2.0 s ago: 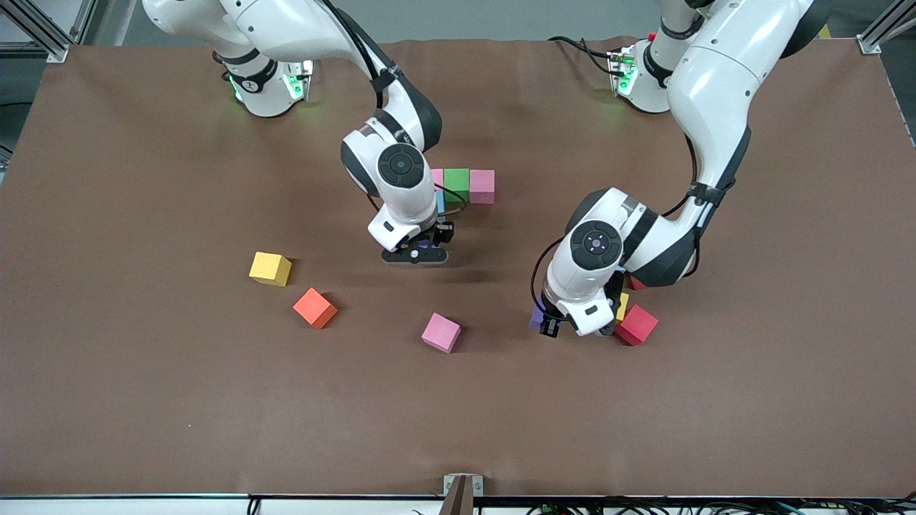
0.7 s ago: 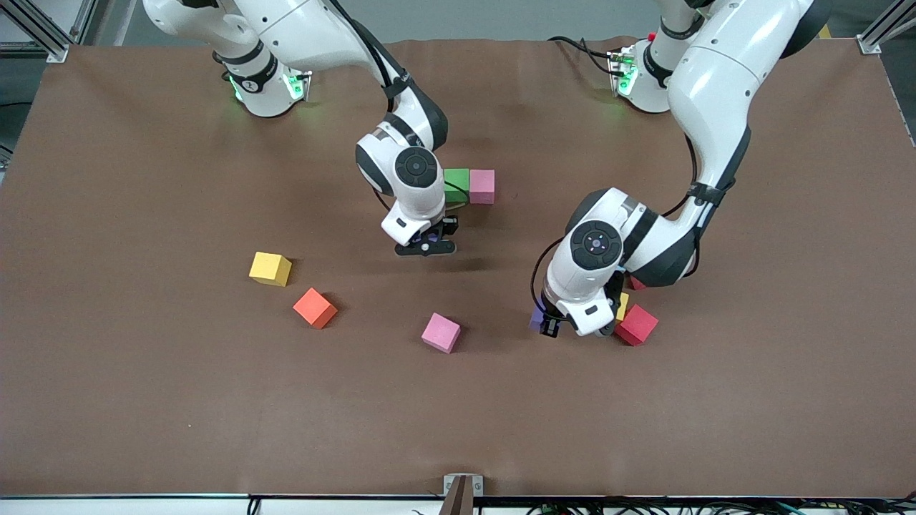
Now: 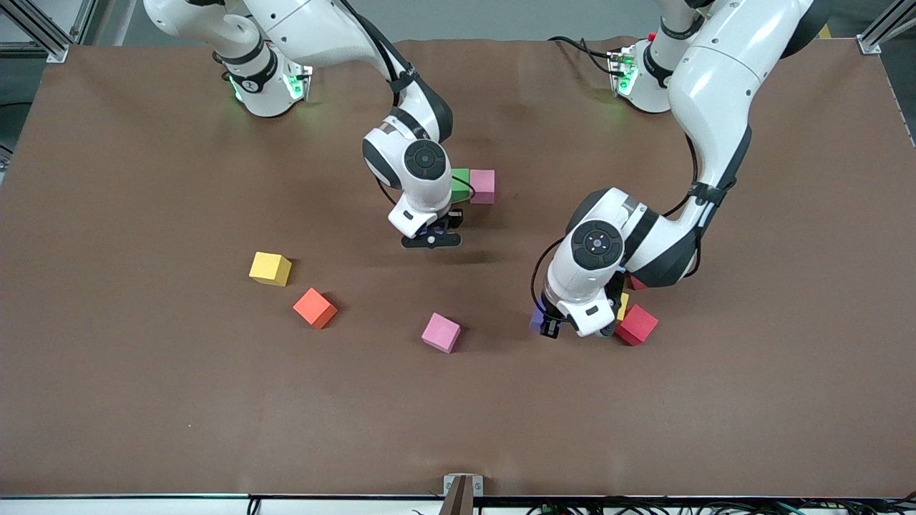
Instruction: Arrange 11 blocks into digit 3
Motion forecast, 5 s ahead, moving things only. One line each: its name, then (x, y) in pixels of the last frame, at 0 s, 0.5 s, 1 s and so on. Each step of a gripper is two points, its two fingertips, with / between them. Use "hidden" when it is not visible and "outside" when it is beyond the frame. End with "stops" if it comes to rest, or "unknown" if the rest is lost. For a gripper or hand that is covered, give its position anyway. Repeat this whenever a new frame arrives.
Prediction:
purple block: (545, 318) (545, 318) (545, 318) (545, 318) (545, 318) (545, 318) (545, 318) (544, 314) (541, 294) (532, 279) (529, 276)
robot's left gripper: (546, 328)/(551, 306) (546, 328)/(551, 306) (546, 328)/(551, 306) (546, 328)/(551, 306) (545, 328)/(551, 306) (546, 328)/(551, 306) (546, 329)/(551, 306) (545, 328)/(548, 305) (543, 304)/(546, 281) (534, 289)/(534, 266) (529, 285)/(529, 262)

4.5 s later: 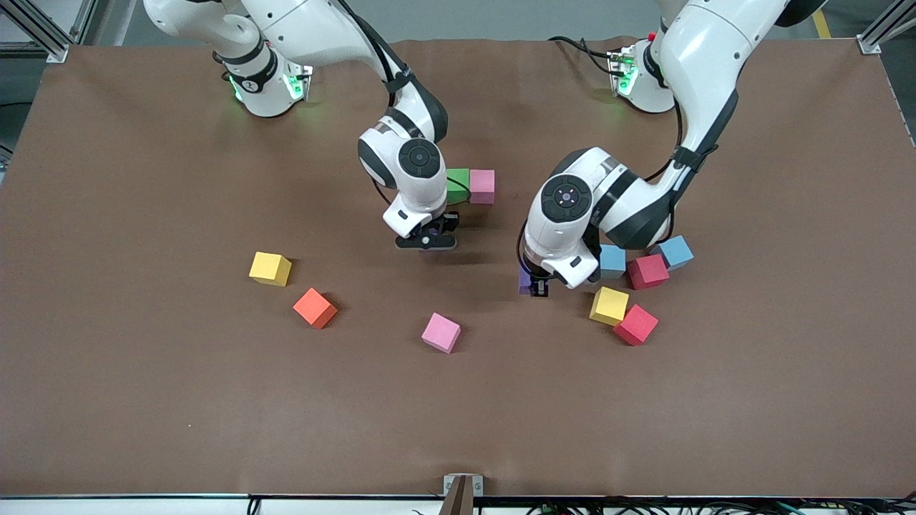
purple block: (532, 279) (529, 277) (527, 275) (527, 275) (527, 275) (527, 275) (527, 275) (526, 275) (515, 262) (491, 239) (472, 229)
robot's left gripper: (535, 289)/(534, 266) (529, 285)/(529, 262) (528, 286)/(528, 264) (528, 286)/(528, 264) (527, 286)/(528, 264) (527, 286)/(527, 264) (527, 287)/(527, 264) (527, 287)/(527, 264) (522, 277)/(522, 255) (489, 246)/(488, 225) (472, 238)/(469, 218)
robot's right gripper: (418, 234)/(439, 234) (419, 233)/(440, 232) (419, 232)/(441, 232) (419, 231)/(441, 231) (420, 229)/(442, 229) (420, 229)/(442, 229) (418, 229)/(443, 229) (412, 228)/(448, 228) (401, 219)/(440, 221) (319, 233)/(360, 245) (245, 253)/(283, 268)

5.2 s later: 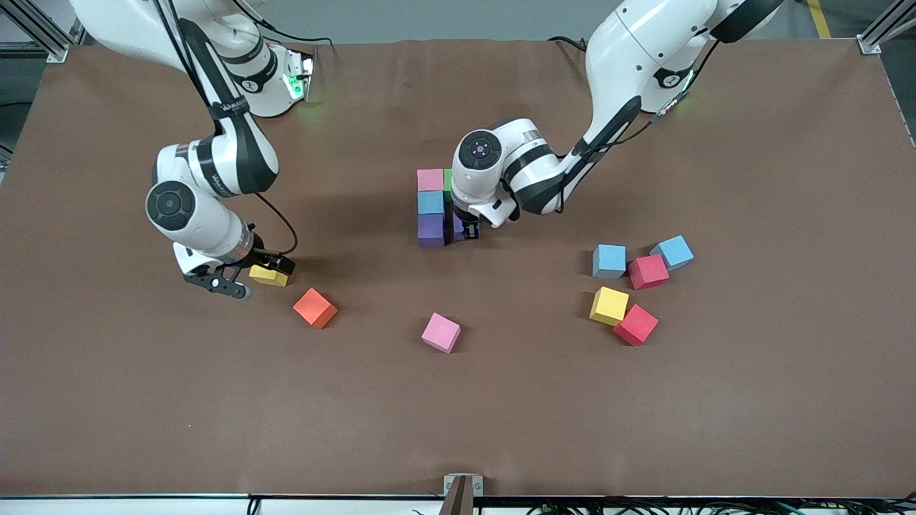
yellow block: (270, 269) (270, 269) (269, 269) (276, 268) (312, 263) (362, 262) (403, 266) (426, 269) (428, 267) (429, 264) (432, 259)
robot's left gripper: (468, 234)/(466, 214) (462, 238)/(460, 218) (461, 240)/(459, 220) (463, 249)/(460, 218) (465, 246)/(463, 211) (503, 256)/(507, 219) (580, 296)/(585, 257) (610, 324)/(618, 287) (606, 322)/(615, 286) (607, 322)/(615, 288) (597, 318)/(602, 295)
robot's right gripper: (249, 259)/(285, 271) (241, 260)/(276, 268) (248, 266)/(282, 272) (254, 269)/(275, 273) (292, 263)/(315, 263) (343, 260)/(367, 257) (395, 274)/(418, 270) (414, 272)/(436, 269) (413, 268)/(435, 266) stops

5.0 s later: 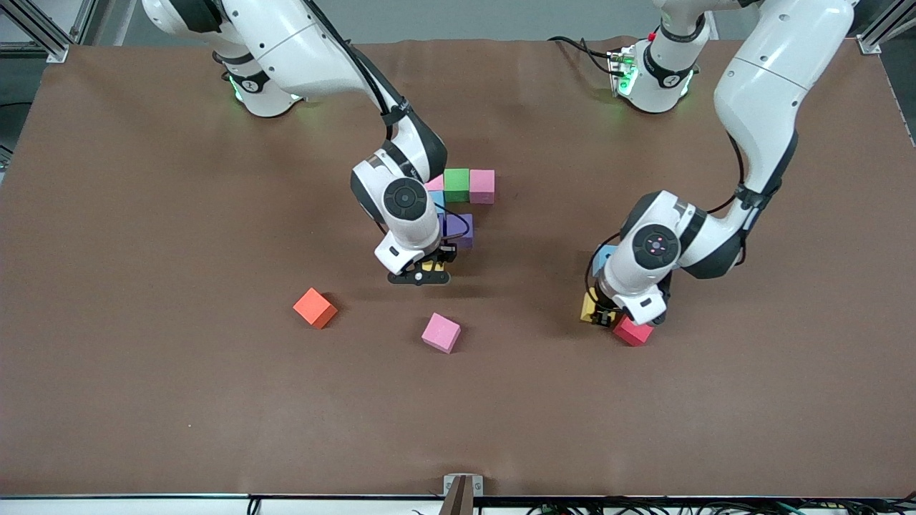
yellow block: (600, 308) (558, 279) (524, 253) (505, 240) (493, 235) (486, 233) stops
robot's left gripper: (595, 317)/(599, 294) (554, 286)/(552, 264) (522, 260)/(519, 238) (502, 247)/(500, 226) (490, 245)/(489, 224) (484, 242)/(483, 221) (482, 241)/(481, 220) (479, 241)/(478, 220) (480, 248)/(478, 216) (483, 250)/(481, 216) (490, 248)/(490, 213)

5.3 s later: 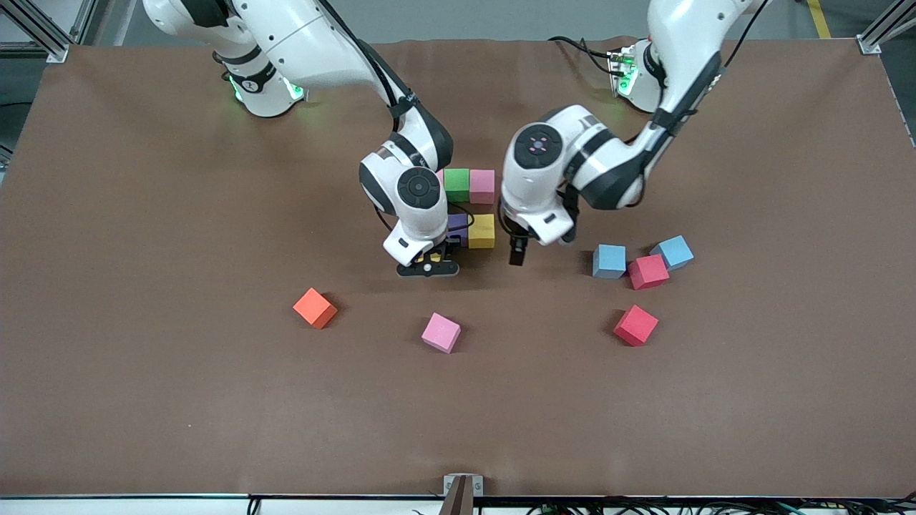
orange block: (315, 308) (315, 308) (315, 308) (315, 308) (315, 308) (315, 308) (315, 308) (315, 308) (317, 308) (326, 309) (386, 300)
robot's left gripper: (516, 260)/(520, 222) (586, 304)/(592, 264) (628, 346)/(634, 305) (641, 352)/(654, 315) (634, 342)/(653, 308) (633, 341)/(652, 309) (628, 345)/(646, 314) (627, 345)/(644, 316) (631, 342)/(642, 321) stops
robot's right gripper: (420, 258)/(442, 257) (411, 255)/(448, 254) (409, 251)/(447, 250) (379, 247)/(420, 250) (285, 280)/(323, 296) (273, 293)/(302, 318) (293, 302)/(320, 326) (295, 300)/(323, 324) (300, 298)/(324, 319) (314, 302)/(331, 315) (374, 293)/(396, 300)

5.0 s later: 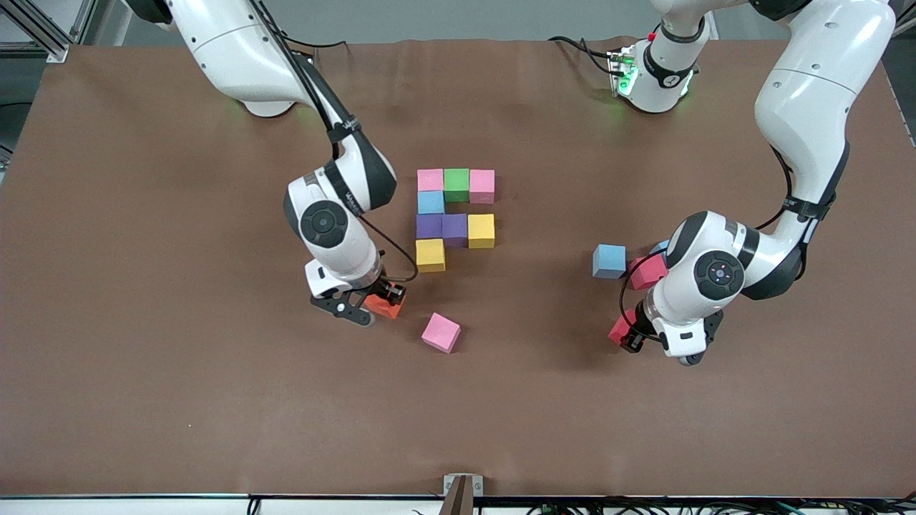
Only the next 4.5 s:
orange block: (385, 300) (406, 294) (423, 296) (428, 294) (429, 291) (431, 287) stops
robot's right gripper: (372, 293)/(393, 301) (389, 290)/(413, 289) (411, 291)/(434, 289) (413, 289)/(436, 287) (413, 287)/(436, 286) (419, 284)/(441, 283) stops

